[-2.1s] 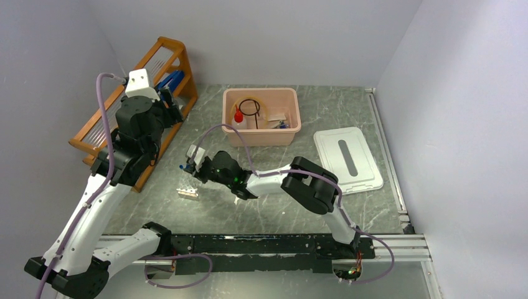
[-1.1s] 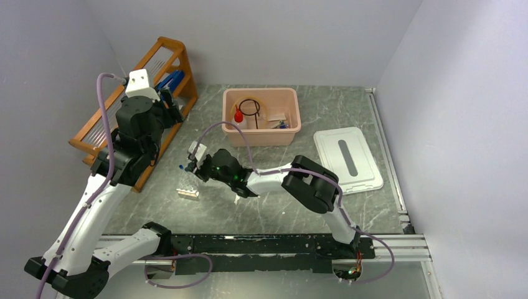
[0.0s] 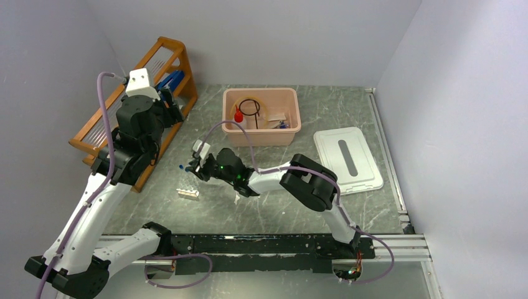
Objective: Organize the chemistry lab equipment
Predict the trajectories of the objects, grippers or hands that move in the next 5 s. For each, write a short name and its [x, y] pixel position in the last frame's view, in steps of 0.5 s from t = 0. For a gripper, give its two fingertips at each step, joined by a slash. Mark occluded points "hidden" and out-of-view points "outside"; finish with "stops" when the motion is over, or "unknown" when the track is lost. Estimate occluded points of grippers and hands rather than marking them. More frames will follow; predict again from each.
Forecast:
robot's right gripper: [187, 167]/[189, 163] [186, 168]/[191, 161] [186, 170]/[194, 158] [181, 169]/[188, 156] [183, 165]/[189, 155] [186, 161]/[192, 153] [177, 166]/[185, 153] [181, 172]/[188, 159] [184, 168]/[191, 157] [181, 170]/[189, 157] [203, 142]/[215, 132]

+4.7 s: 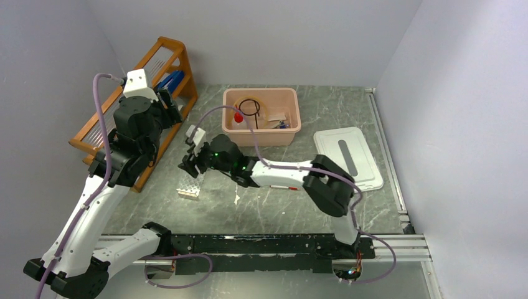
white plastic lid: [348, 159] [348, 159] [348, 159] [348, 159] [344, 158] [340, 157] [332, 137] [317, 111] [293, 109] [270, 107] [258, 105]
robot's left gripper: [152, 106]/[174, 101] [170, 107]/[195, 104] [199, 114]/[220, 114] [207, 119]/[227, 120] [210, 121]/[230, 122] [214, 121]/[232, 121] [223, 122]/[240, 121] [234, 103]/[247, 97] [218, 94]/[231, 85] [210, 103]/[224, 96] [215, 110]/[224, 107]
robot's right gripper: [179, 165]/[187, 151] [258, 117]/[272, 115] [318, 149]/[332, 154] [313, 161]/[322, 163] [315, 157]/[327, 159] [316, 152]/[317, 152] [317, 133]/[317, 133] [280, 105]/[281, 104] [252, 107]/[252, 107] [249, 124]/[250, 120] [268, 111]/[279, 106]

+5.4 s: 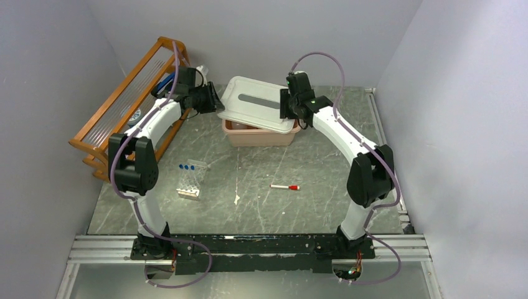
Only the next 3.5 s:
robot's left gripper: [219, 110]/[225, 109] [223, 119]/[228, 118] [219, 129]/[228, 126] [215, 119]/[229, 115] [224, 109]/[230, 108] [215, 93]/[228, 93] [178, 110]/[201, 111] [125, 152]/[152, 146]
robot's right gripper: [284, 113]/[295, 112] [295, 109]/[297, 109] [292, 102]/[295, 101] [293, 98]/[296, 98] [293, 98]/[296, 98] [297, 95]/[303, 95] [317, 113]/[337, 117] [334, 127]/[361, 135]

